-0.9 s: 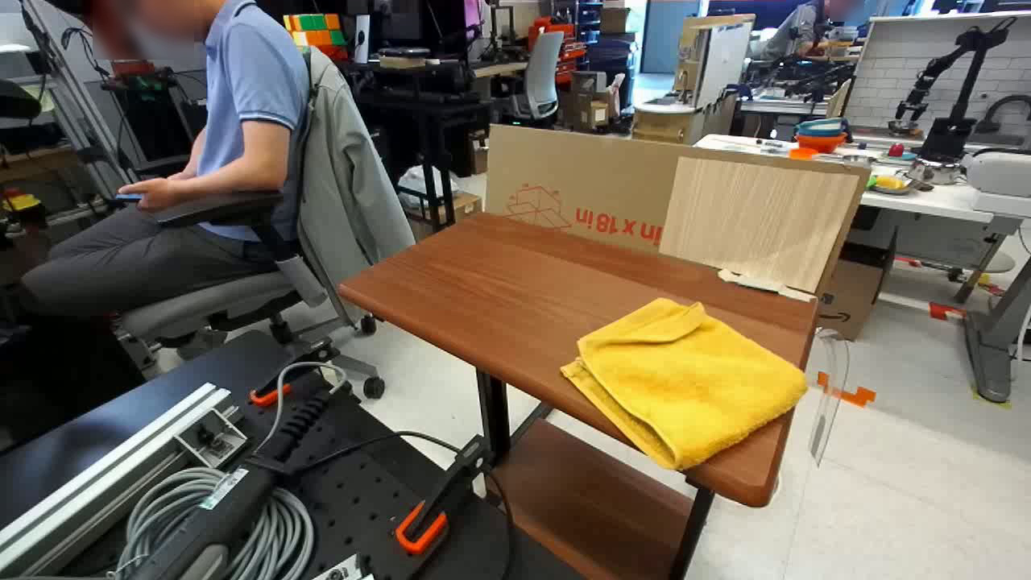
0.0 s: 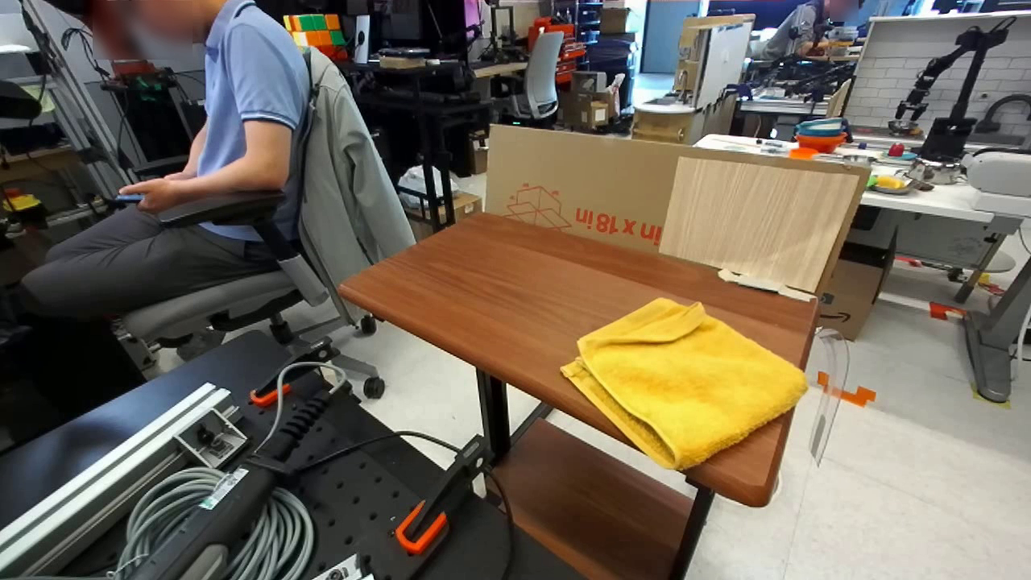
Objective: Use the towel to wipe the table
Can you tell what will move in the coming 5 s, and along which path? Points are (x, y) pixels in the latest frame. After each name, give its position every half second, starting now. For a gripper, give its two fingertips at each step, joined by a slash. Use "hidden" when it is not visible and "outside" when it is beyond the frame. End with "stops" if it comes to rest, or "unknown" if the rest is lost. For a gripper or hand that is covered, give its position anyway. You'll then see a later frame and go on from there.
yellow folded towel: (685, 379) (685, 379) (685, 379) (685, 379) (687, 379) (698, 379) (724, 360) (685, 305) (574, 259) (481, 259) (433, 271)
gripper: (380, 0)/(322, 6) (576, 142)/(525, 117) (577, 152)/(534, 124) (652, 278)/(626, 240) (674, 402)/(659, 355) (680, 399)/(664, 352) (700, 379)/(699, 337) (664, 318)/(670, 286) (560, 277)/(561, 249) (469, 282)/(463, 256) (412, 296)/(402, 269)

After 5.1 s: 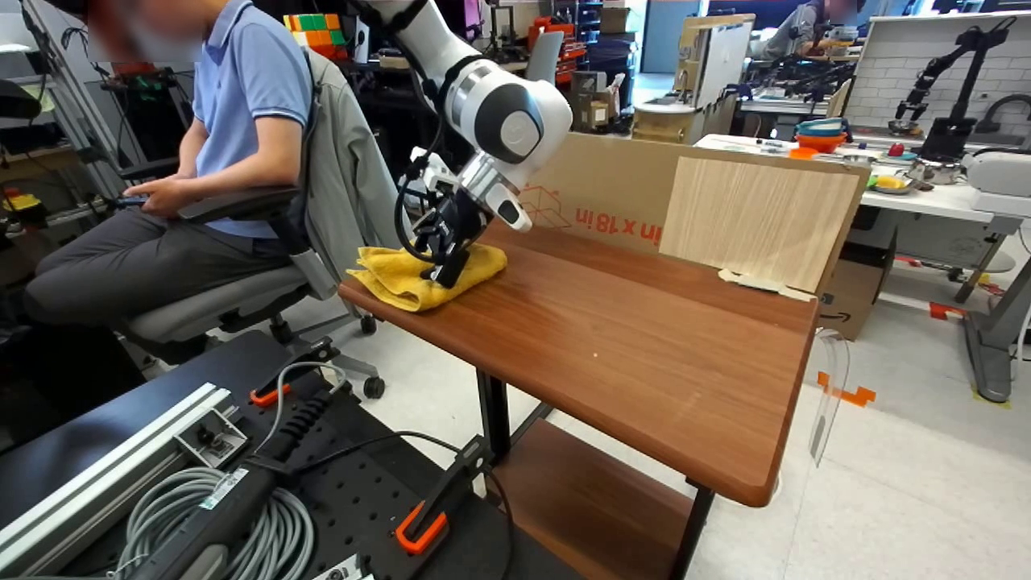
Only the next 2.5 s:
yellow folded towel: (427, 272) (491, 263) (514, 266) (629, 324) (681, 354) (701, 367)
gripper: (415, 295)/(406, 268) (485, 276)/(474, 249) (509, 274)/(500, 247) (619, 326)/(608, 290) (699, 378)/(687, 331) (696, 308)/(678, 265)

